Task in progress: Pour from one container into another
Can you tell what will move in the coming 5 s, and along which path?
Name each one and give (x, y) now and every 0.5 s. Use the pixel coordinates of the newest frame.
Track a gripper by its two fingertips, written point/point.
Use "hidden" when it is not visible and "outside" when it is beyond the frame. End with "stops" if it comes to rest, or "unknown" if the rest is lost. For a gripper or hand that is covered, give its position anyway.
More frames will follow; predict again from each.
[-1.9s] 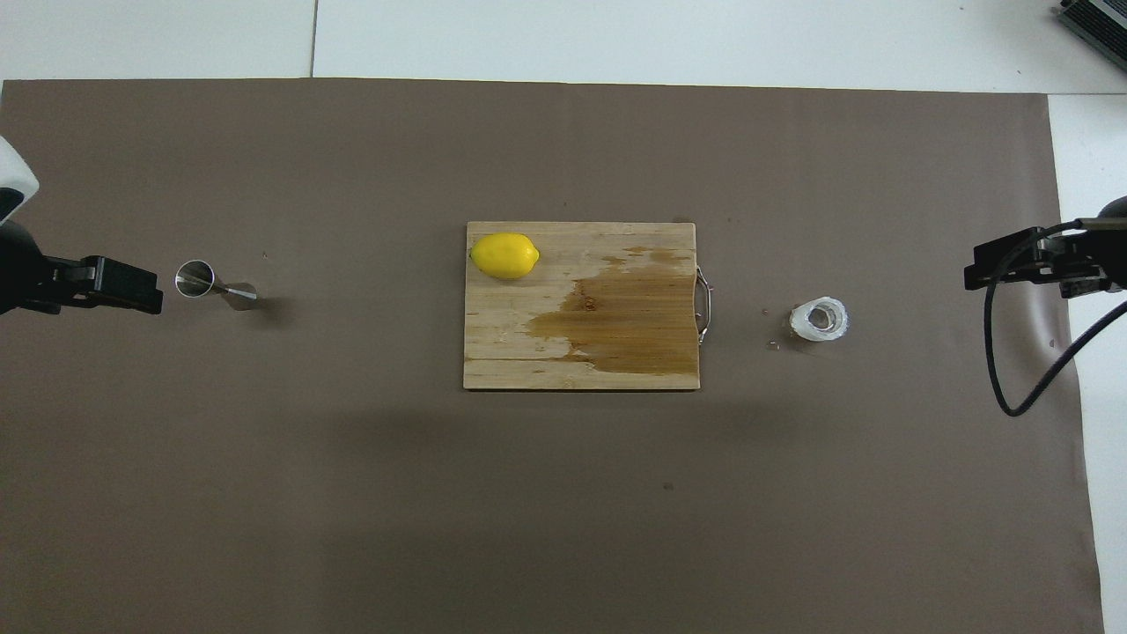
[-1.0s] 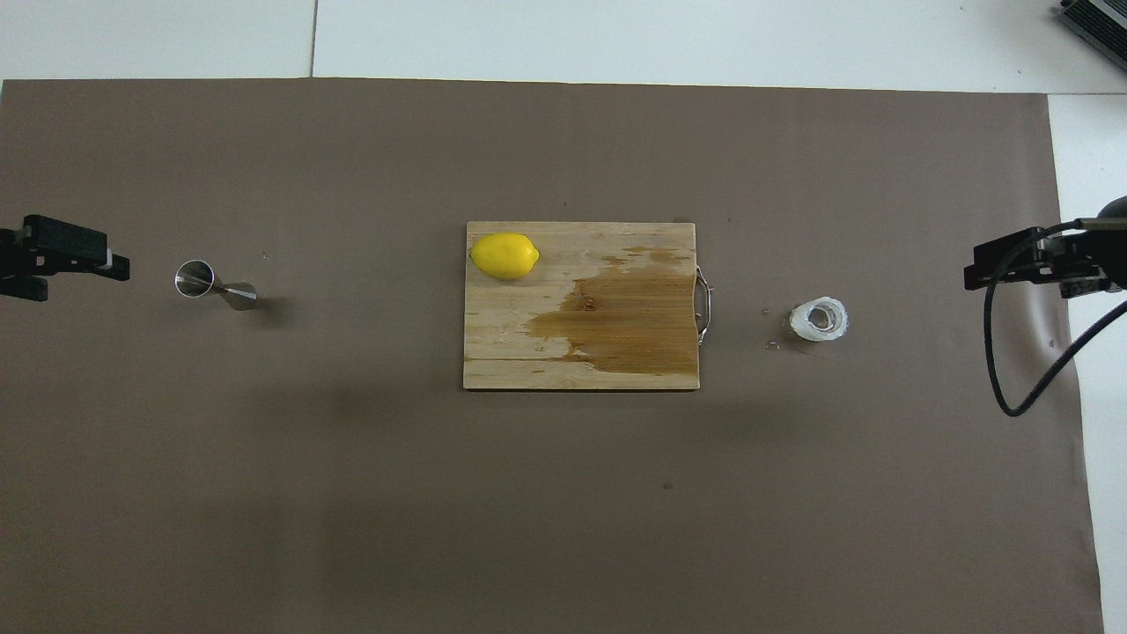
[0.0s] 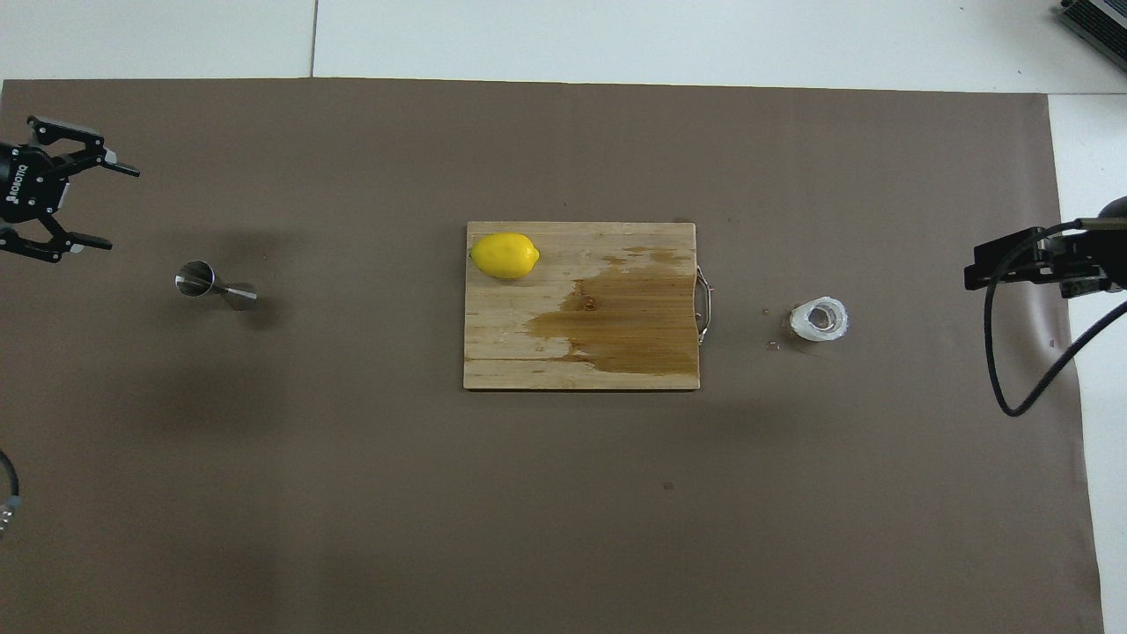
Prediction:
robot's left gripper: (130, 177)/(102, 243) (144, 191)/(130, 260) (162, 211)/(158, 277) (177, 247)/(177, 311) (198, 262)/(205, 324) (209, 262)/(219, 323) (215, 261)/(227, 322) (217, 259)/(231, 319) (231, 272)/(238, 297) (231, 276)/(235, 290) (239, 263)/(243, 277)

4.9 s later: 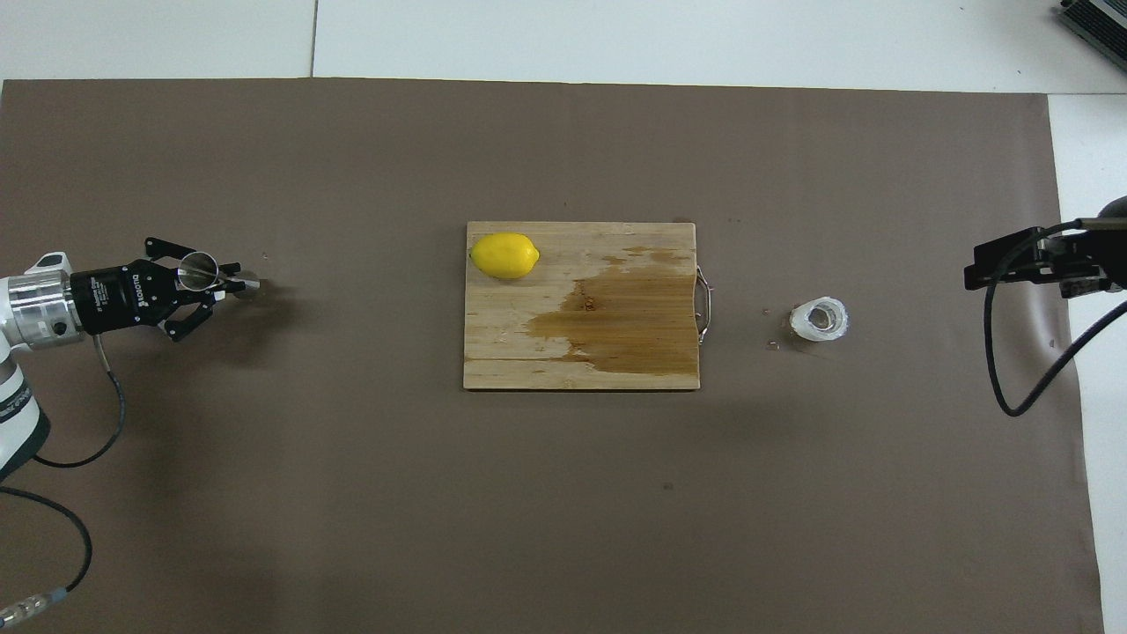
steel jigger: (215, 276) (277, 250) (388, 224) (519, 244) (575, 286) (586, 298) stops
robot's left gripper: (235, 267)/(239, 282) (289, 241)/(292, 257) (398, 214)/(403, 230) (527, 227)/(535, 242) (589, 280)/(597, 293) (590, 290)/(598, 303) (587, 287)/(598, 305) (558, 254)/(591, 310) (552, 258)/(576, 320) (541, 309)/(546, 374) (537, 335)/(505, 387)

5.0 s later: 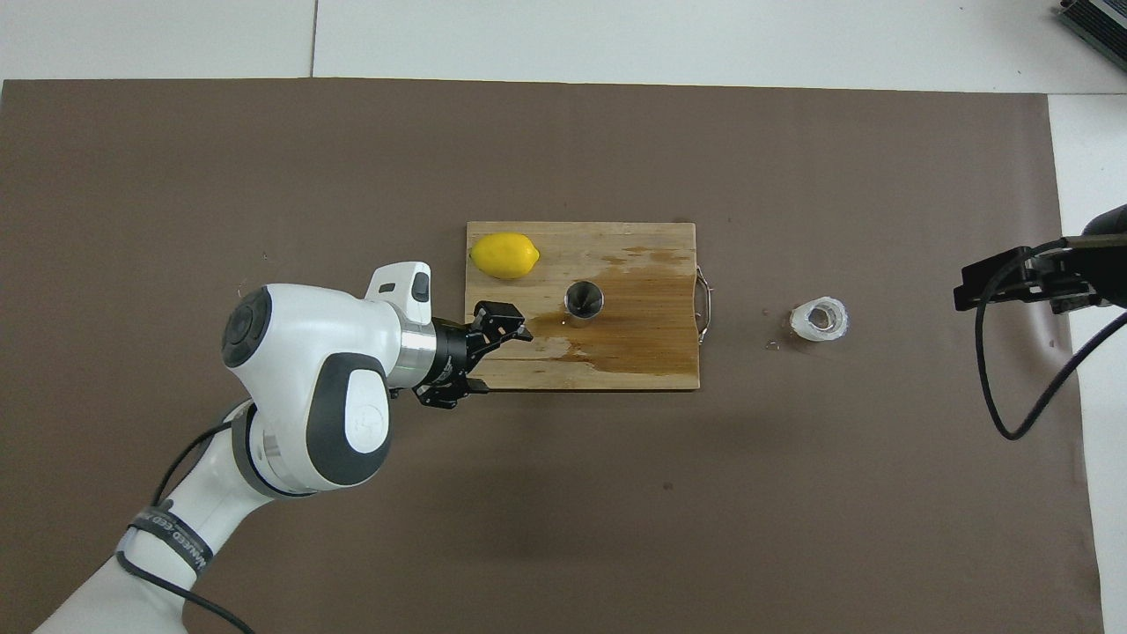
small clear glass: (819, 321) (819, 321) (819, 321) (819, 321) (819, 321) (819, 321) (818, 318) (801, 299) (739, 269) (655, 265) (641, 278)
robot's left gripper: (533, 334)/(498, 385) (457, 310)/(398, 342) (330, 292)/(257, 298) (160, 268)/(72, 262) (116, 293)/(15, 284) (119, 298)/(18, 291) (147, 289)/(49, 284) (160, 307)/(62, 303) stops
robot's right gripper: (1053, 301)/(962, 297) (1048, 276)/(980, 323) (987, 264)/(967, 331) (893, 262)/(889, 326) (833, 282)/(833, 341) (813, 295)/(816, 354) (804, 301)/(806, 345) (794, 295)/(794, 327) (724, 249)/(718, 283) (650, 252)/(642, 287) (643, 262)/(639, 299)

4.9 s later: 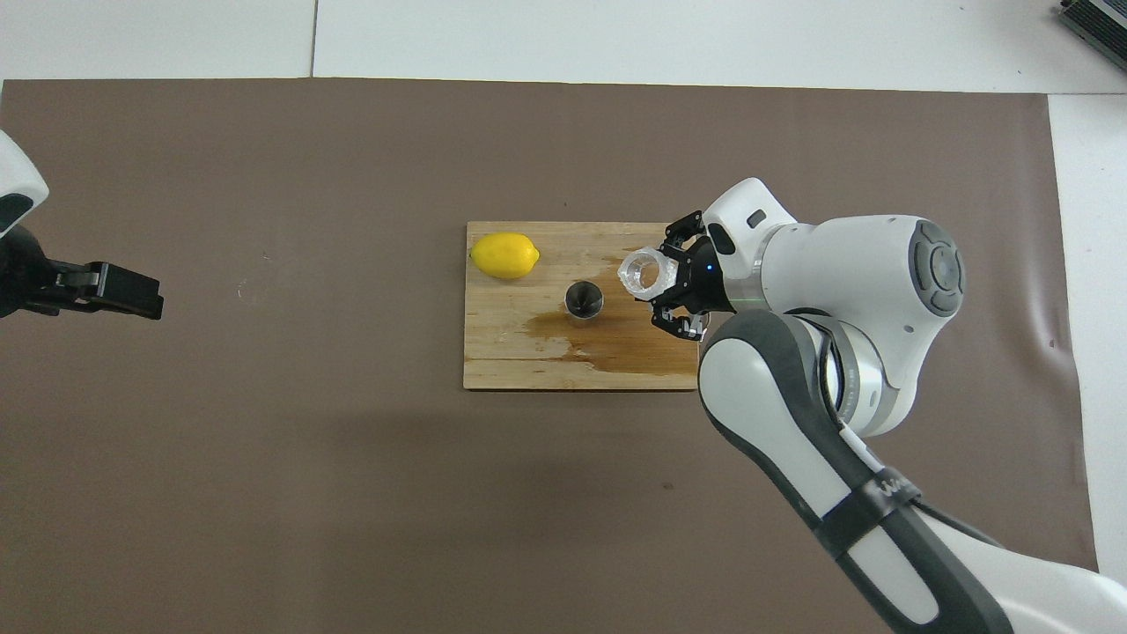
small clear glass: (646, 273) (624, 295) (615, 301) (617, 301) (617, 301) (609, 304) (606, 305) (609, 302) (610, 298) (620, 283) (674, 261)
robot's right gripper: (649, 257)/(643, 295) (635, 273)/(634, 311) (633, 275)/(633, 312) (633, 273)/(633, 311) (638, 270)/(638, 307) (627, 275)/(628, 312) (627, 274)/(628, 312) (628, 274)/(629, 311) (631, 268)/(629, 306) (624, 266)/(621, 304) (677, 240)/(673, 278)

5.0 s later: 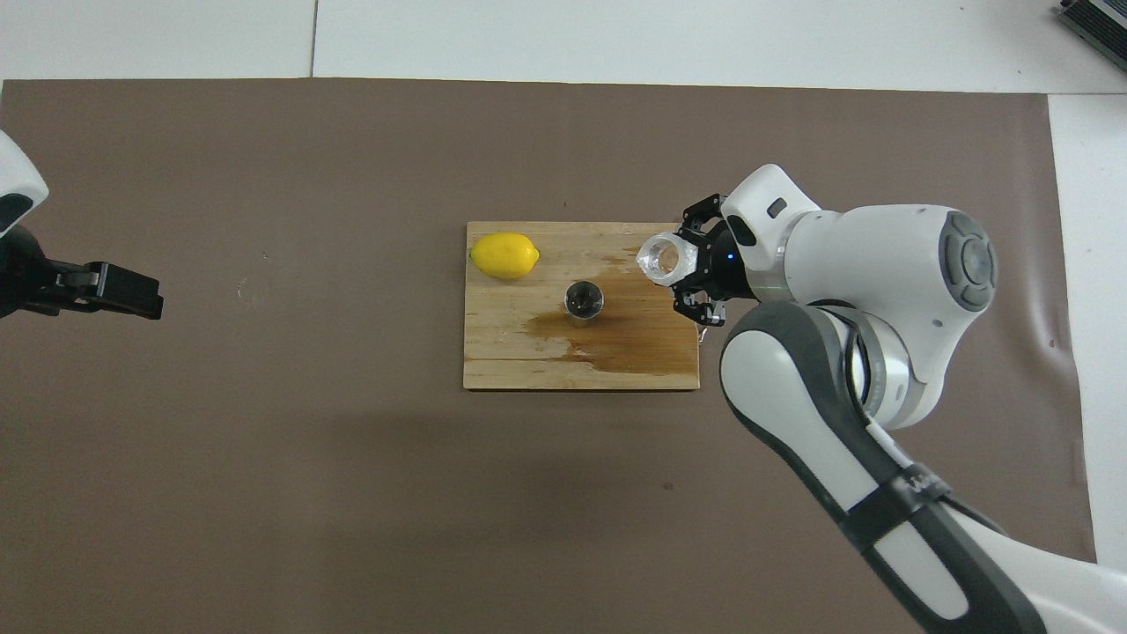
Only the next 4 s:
small clear glass: (666, 259) (764, 278) (796, 313) stops
robot's right gripper: (670, 240)/(665, 279) (752, 258)/(749, 294) (786, 296)/(784, 329) (793, 285)/(790, 341) (841, 269)/(836, 333) (851, 295)/(827, 349) (884, 319)/(832, 353) (928, 323)/(852, 331) (1022, 275)/(927, 281)

